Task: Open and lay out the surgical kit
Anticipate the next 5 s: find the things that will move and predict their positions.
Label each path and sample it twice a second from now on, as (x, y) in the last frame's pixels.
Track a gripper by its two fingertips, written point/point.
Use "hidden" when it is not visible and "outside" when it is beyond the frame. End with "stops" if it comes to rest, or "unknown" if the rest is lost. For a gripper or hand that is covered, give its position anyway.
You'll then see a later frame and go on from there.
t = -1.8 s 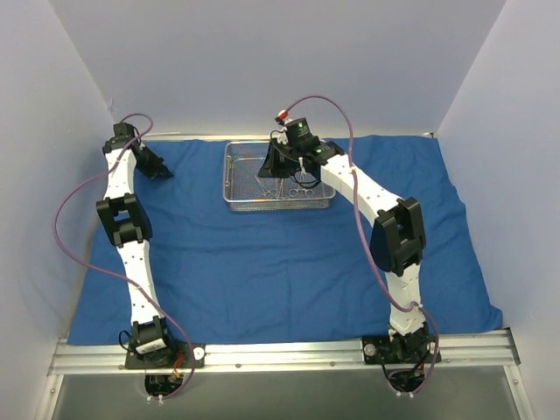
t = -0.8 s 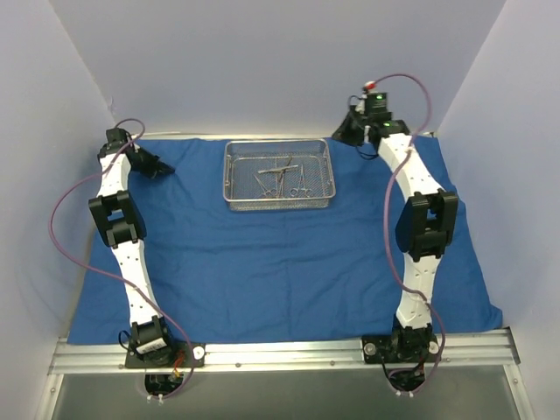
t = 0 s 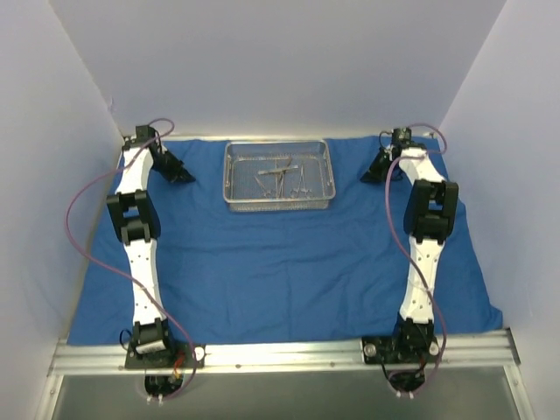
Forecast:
left gripper: (193, 182)/(195, 179) (194, 172)/(195, 169) (182, 159)/(184, 156) (204, 203)/(206, 201) (207, 201)/(210, 200) (208, 192)/(211, 190) (192, 196)/(196, 194) (178, 203)/(181, 201) (188, 183)/(191, 181) (207, 165)/(209, 163) (206, 160)/(207, 157)
right gripper: (361, 178)/(363, 181) (362, 161)/(364, 164) (367, 149)/(369, 152) (356, 188)/(359, 191) (356, 199)/(359, 202) (355, 187)/(358, 189) (388, 194)/(391, 196) (417, 209)/(420, 211) (364, 153)/(366, 156) (348, 158)/(351, 160) (346, 154)/(349, 156)

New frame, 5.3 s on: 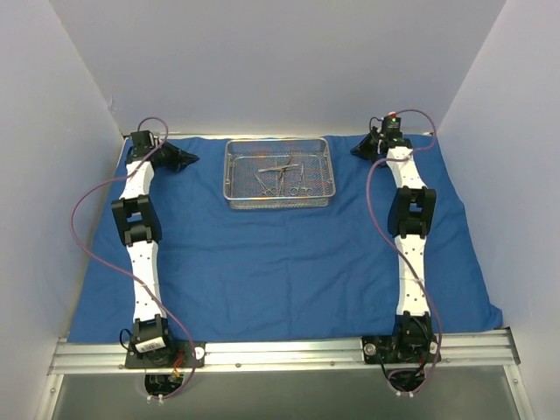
left gripper: (197, 160)/(199, 157) (188, 138)/(191, 135) (191, 156)/(197, 153) (206, 180)/(212, 176) (215, 176)/(222, 173) (222, 177)/(229, 174) (224, 175)/(231, 172) (220, 174)/(228, 171) (220, 175)/(228, 172) (225, 182)/(232, 179) (227, 182)/(231, 180)
right gripper: (350, 151)/(353, 154) (340, 142)/(350, 149) (331, 141)/(348, 150) (322, 159)/(341, 165) (319, 167)/(337, 171) (321, 171)/(334, 174) (323, 172)/(330, 174) stops

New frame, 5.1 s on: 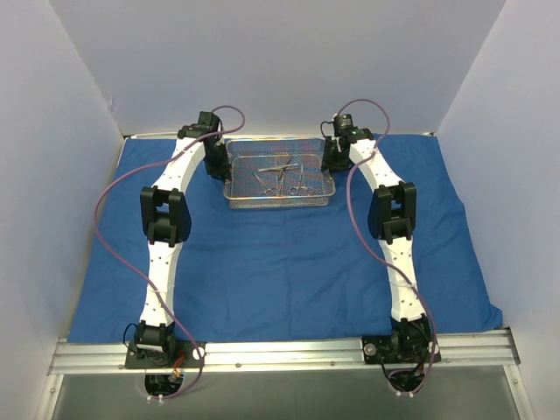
wire mesh instrument tray: (279, 173) (265, 169) (220, 198) (206, 213) (203, 217) (210, 205) (211, 204) (211, 205) (209, 208) (206, 213) (204, 217)
steel ring-handled forceps: (301, 183) (290, 179) (248, 211) (235, 227) (232, 232) (238, 216) (239, 214) (239, 215) (237, 219) (234, 226) (231, 232)
left gripper: (227, 182)/(231, 180) (213, 174)/(217, 172) (165, 196)/(170, 194) (154, 210)/(159, 207) (154, 212)/(159, 210) (157, 206)/(164, 204) (157, 205)/(164, 202) (157, 205)/(164, 202) (156, 205)/(163, 202) (155, 207)/(161, 204) (147, 208)/(158, 200)
right gripper: (322, 171)/(329, 172) (312, 170)/(319, 171) (271, 206)/(277, 208) (255, 224)/(261, 226) (246, 236)/(254, 234) (286, 173)/(306, 175) (274, 175)/(293, 179) (259, 198)/(277, 199) (258, 209)/(270, 209) (257, 221)/(262, 221) (256, 222)/(270, 221)

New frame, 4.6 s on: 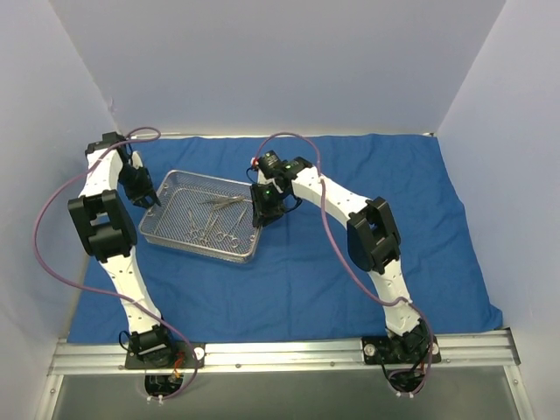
left gripper: (154, 208)/(160, 206) (144, 208)/(158, 198) (135, 208)/(156, 190) (141, 198)/(163, 180) (151, 190)/(175, 174) (178, 192)/(203, 183) (197, 206)/(218, 203) (213, 225)/(228, 225) (223, 229)/(239, 230) (226, 229)/(232, 230) (222, 221)/(226, 222)
right gripper: (255, 226)/(261, 226) (257, 221)/(273, 219) (259, 215)/(285, 213) (288, 192)/(304, 191) (311, 174)/(317, 176) (307, 167)/(316, 171) (305, 170)/(321, 175) (304, 175)/(327, 183) (305, 180)/(329, 187) (306, 181)/(328, 189) (301, 178)/(324, 185)

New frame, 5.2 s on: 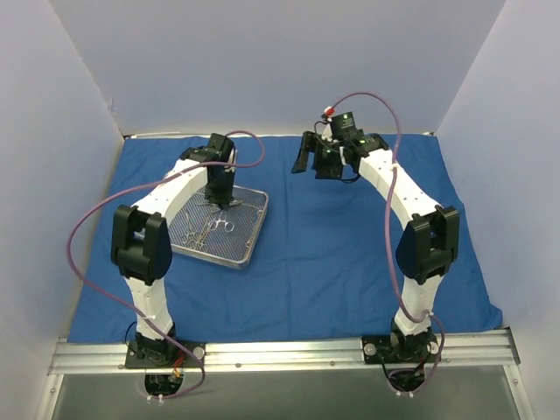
steel ring-handled forceps: (223, 216) (227, 210) (229, 223) (229, 238) (229, 238) (229, 238) (227, 231) (225, 218) (228, 216) (232, 216) (234, 215)
left gripper: (222, 208)/(226, 208) (227, 202)/(231, 202) (229, 203)/(233, 203) (227, 210)/(234, 210) (222, 226)/(236, 227) (225, 232)/(234, 233) (225, 226)/(231, 226) (224, 209)/(228, 209) (228, 208)/(232, 208) (231, 207)/(235, 207) (233, 207)/(237, 207)
right gripper: (292, 172)/(315, 178) (249, 177)/(267, 183) (241, 178)/(257, 184) (251, 179)/(265, 185) (273, 179)/(287, 186) (278, 181)/(291, 187) (275, 177)/(288, 183) (263, 173)/(279, 179) (251, 179)/(266, 185) (240, 183)/(253, 189) (236, 186)/(247, 191)

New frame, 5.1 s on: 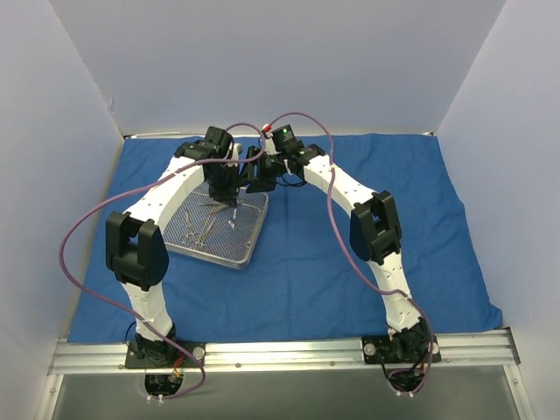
steel ring-handled forceps: (235, 215) (235, 213) (238, 209) (255, 200) (297, 180) (340, 160) (360, 156) (364, 164) (365, 167) (365, 168) hidden
left gripper: (234, 207)/(237, 207) (235, 204)/(238, 203) (235, 202)/(239, 201) (208, 190)/(222, 188) (206, 191)/(219, 188) (204, 192)/(216, 188) (201, 193)/(214, 189) (199, 194)/(211, 191) (199, 195)/(211, 191) (191, 198)/(205, 195) (184, 212)/(198, 209)
right gripper: (235, 186)/(246, 192) (235, 186)/(244, 191) (237, 191)/(241, 193) (253, 185)/(257, 188) (300, 167)/(304, 171) (348, 149)/(351, 154) (370, 146)/(373, 151) (373, 155)/(376, 159) (374, 154)/(382, 166) (378, 153)/(390, 171) (353, 162)/(367, 177)

